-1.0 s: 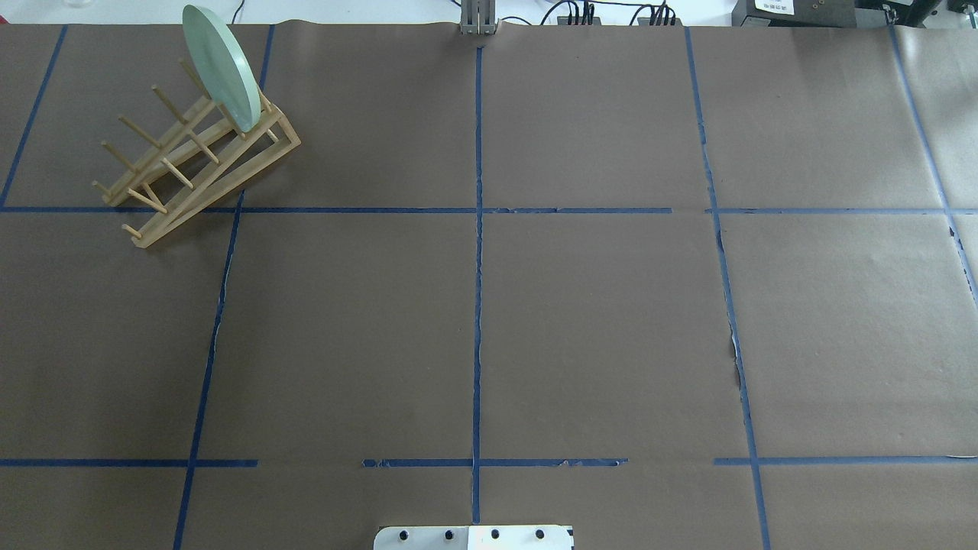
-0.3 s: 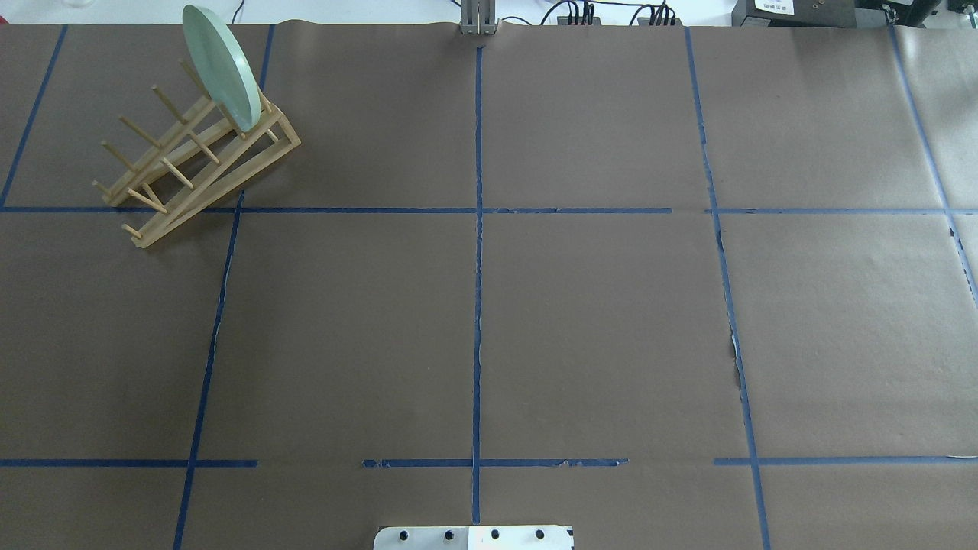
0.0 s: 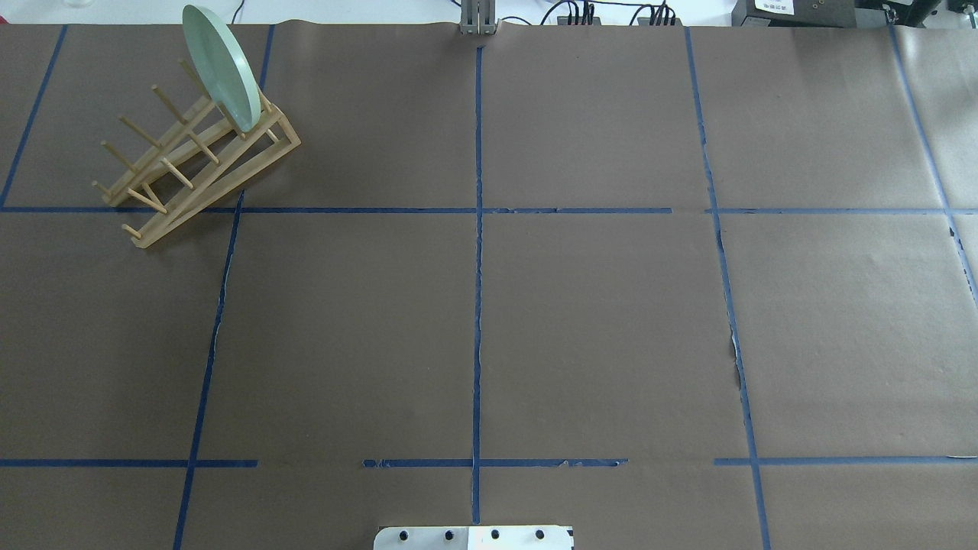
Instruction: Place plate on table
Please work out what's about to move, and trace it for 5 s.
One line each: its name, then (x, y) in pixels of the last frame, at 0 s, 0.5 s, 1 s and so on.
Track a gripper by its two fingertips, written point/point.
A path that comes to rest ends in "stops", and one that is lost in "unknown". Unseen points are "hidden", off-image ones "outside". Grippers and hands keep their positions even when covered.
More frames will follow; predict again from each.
pale green plate: (222, 67) (222, 67) (222, 67) (222, 67) (222, 67) (216, 61) (206, 40) (218, 16) (331, 83) (364, 209) (347, 287)
black robot gripper: outside outside (29, 35)/(73, 5) (116, 49)/(152, 33) (169, 59)/(200, 43) (176, 39)/(199, 28) (164, 12)/(182, 3) outside (317, 19)/(344, 16) (388, 178)/(405, 176) (380, 245)/(392, 251)

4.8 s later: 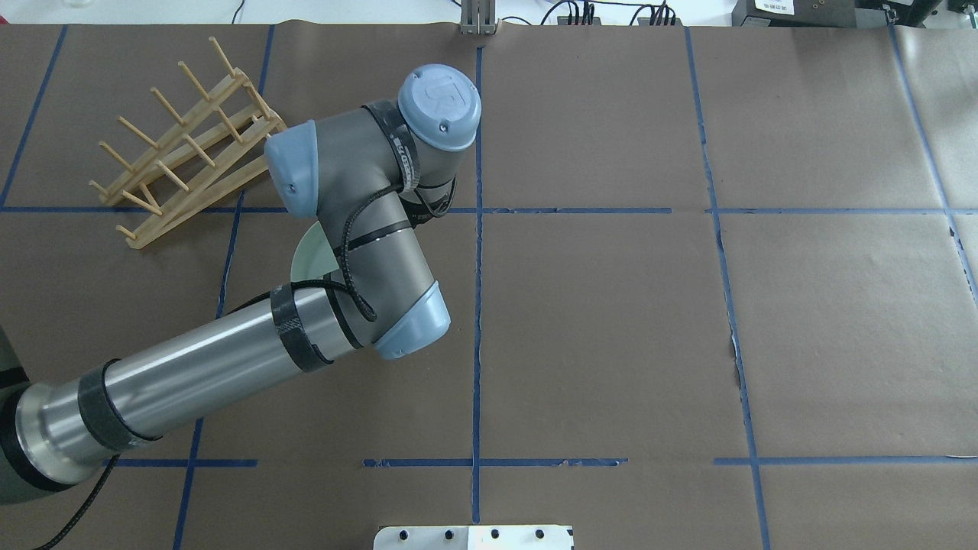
pale green plate: (356, 273) (331, 308) stops
black robot gripper: (388, 234)/(400, 238) (366, 264)/(378, 272) (266, 211)/(275, 213) (157, 148)/(163, 144) (64, 95)/(67, 86) outside outside outside outside outside outside

